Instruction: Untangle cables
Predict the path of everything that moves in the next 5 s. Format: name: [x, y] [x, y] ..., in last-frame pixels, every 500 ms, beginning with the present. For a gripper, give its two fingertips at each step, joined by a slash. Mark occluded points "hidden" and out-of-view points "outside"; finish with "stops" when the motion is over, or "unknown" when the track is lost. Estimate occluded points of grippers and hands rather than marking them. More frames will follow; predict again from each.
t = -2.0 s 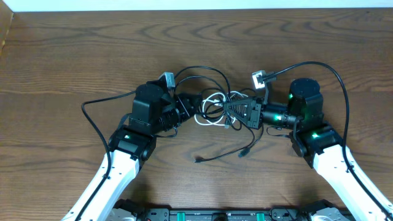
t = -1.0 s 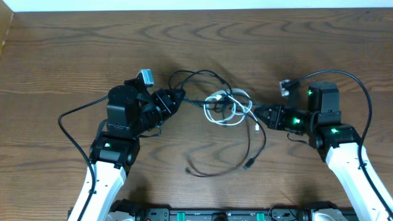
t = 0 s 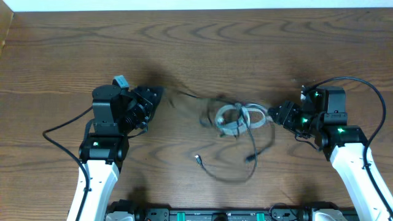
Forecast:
black cable: [228, 123] [239, 135] [239, 135] [235, 132] [230, 127] [224, 122] [227, 120] [232, 117] [239, 114] [241, 120] [239, 122]
white cable: [241, 119] [253, 131] [251, 131] [246, 130] [236, 123] [224, 114] [228, 110] [235, 107] [239, 107] [233, 115] [232, 118]
robot's left gripper: [158, 97]/[163, 87] [180, 114]/[195, 97] [180, 121]/[199, 106] [179, 124]/[198, 109] [183, 126]/[204, 116] [192, 128]/[211, 117] [210, 126]/[213, 124] [196, 127]/[205, 122] [202, 123]/[215, 99] [207, 125]/[215, 98] [214, 124]/[218, 110]
robot's right gripper: [269, 110]/[281, 117] [267, 108]/[281, 117] [258, 132]/[274, 137] [242, 136]/[250, 137] [225, 114]/[225, 114] [219, 113]/[219, 113] [218, 110]/[218, 110] [236, 102]/[236, 102] [236, 103]/[236, 102] stops

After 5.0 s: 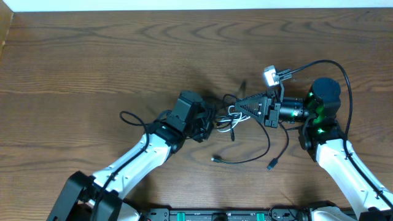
black cable: [239, 122] [232, 114] [225, 107] [229, 102] [236, 96] [238, 104] [239, 112] [240, 120] [239, 111] [236, 110] [232, 112]
white cable: [232, 118] [228, 114] [225, 110] [226, 109] [231, 102] [230, 111] [229, 120] [228, 128] [229, 122] stops
robot's left gripper: [214, 124]/[218, 110] [209, 121]/[209, 120] [206, 92]/[206, 91] [214, 89]/[214, 89] [223, 85]/[224, 85] [226, 91]/[227, 91] [235, 104]/[235, 104] [236, 105]/[236, 105] [235, 91]/[235, 91] [226, 68]/[226, 68] [220, 72]/[219, 71]
robot's right gripper: [235, 105]/[236, 104] [237, 113]/[239, 112] [240, 130]/[254, 134] [251, 130]/[268, 136] [260, 111]/[267, 111] [246, 112]/[251, 109] [237, 114]/[241, 113] [238, 117]/[244, 115] [256, 122]/[263, 120] [243, 137]/[251, 135] [240, 149]/[253, 142]

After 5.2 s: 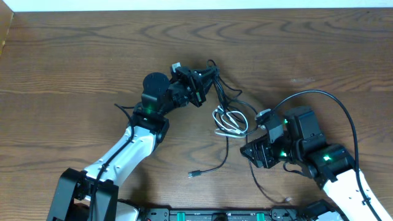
black cable: [230, 113] [225, 112] [219, 113] [220, 115] [222, 116] [223, 118] [223, 118] [223, 121] [228, 120] [226, 118] [224, 117]
white cable: [230, 122] [225, 118] [214, 121] [219, 127] [219, 128] [218, 128] [218, 128] [221, 131] [235, 123] [226, 134] [219, 141]
robot's left gripper: [217, 69]/[216, 68] [216, 69]/[215, 68] [216, 71]/[215, 70] [215, 77]/[215, 76] [215, 77]/[215, 76] [215, 77]/[215, 76] [215, 77]/[215, 76] [214, 81]/[214, 80] [213, 87]/[213, 86] [198, 106]/[198, 105] [199, 95]/[199, 94]
robot's right gripper: [241, 150]/[255, 142] [221, 132]/[240, 116] [227, 124]/[227, 123] [227, 139]/[231, 135] [209, 140]/[223, 126] [211, 133]/[229, 118] [213, 133]/[224, 124] [221, 125]/[221, 125] [258, 104]/[258, 104] [320, 88]/[320, 88] [257, 116]/[265, 114]

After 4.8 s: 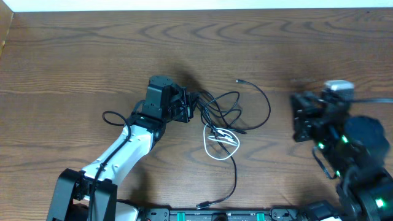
black cable: [225, 117] [223, 117] [223, 117] [223, 116] [222, 116] [223, 117] [223, 117] [222, 116] [222, 116] [222, 115] [219, 107]
white cable: [221, 141] [217, 142] [217, 142] [216, 142] [214, 141] [215, 142] [216, 142] [214, 142] [215, 143] [220, 147] [233, 127]
robot's right gripper: [287, 97]/[297, 96] [240, 137]/[247, 135] [220, 152]/[237, 144] [220, 137]/[241, 129] [219, 145]/[230, 139] [234, 139]/[261, 132] [225, 156]/[249, 148] [214, 145]/[235, 135] [219, 145]/[231, 138] [232, 156]/[232, 156] [258, 118]/[258, 118]

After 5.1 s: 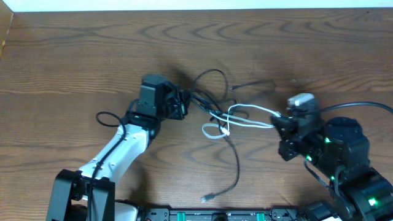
black cable: [219, 105] [204, 105] [206, 102] [210, 96] [206, 94] [206, 94] [212, 84] [202, 86] [181, 95] [179, 97] [198, 104]
white cable: [237, 122] [250, 113] [231, 119] [210, 127] [206, 125] [209, 128] [246, 113] [265, 108] [259, 116] [258, 112] [258, 105]
robot's left gripper: [190, 92]/[190, 91] [164, 104]/[163, 103] [178, 76]/[179, 75] [185, 74]/[185, 74] [188, 71]/[189, 71] [190, 72]/[190, 71] [184, 70]/[184, 69] [155, 72]/[155, 72] [136, 88]/[137, 87] [138, 74]/[138, 74] [181, 87]/[181, 87]
robot's right gripper: [274, 117]/[274, 117] [296, 112]/[296, 112] [293, 108]/[302, 108] [259, 112]/[277, 113] [230, 118]/[248, 125] [225, 128]/[225, 128] [308, 116]/[308, 116] [338, 118]/[338, 118] [342, 122]/[342, 122] [347, 117]/[347, 117] [278, 73]/[278, 73]

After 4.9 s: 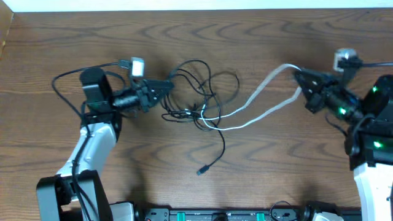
black cable: [199, 103] [195, 108] [176, 99] [169, 90] [182, 84] [191, 83] stops
white cable: [258, 105] [259, 105] [255, 108] [245, 122] [229, 122] [231, 122] [232, 123] [232, 124] [238, 120] [256, 106] [274, 91]
robot's left gripper: [175, 85]/[176, 86] [155, 101]/[156, 100] [121, 106]/[122, 105] [132, 90]/[132, 89] [151, 82]/[150, 81] [167, 81]/[167, 79] [168, 80]/[168, 79] [169, 80]/[168, 79] [169, 80]/[168, 79] [169, 80]/[168, 79] [170, 87]/[169, 85]
robot's right gripper: [289, 71]/[289, 71] [288, 71]/[288, 71] [374, 63]/[374, 63] [369, 67]/[370, 67] [314, 81]/[326, 87] [258, 90]/[279, 93] [219, 113]/[237, 108] [204, 127]/[226, 118] [211, 126]/[218, 124] [220, 125]/[220, 125] [299, 84]/[299, 84]

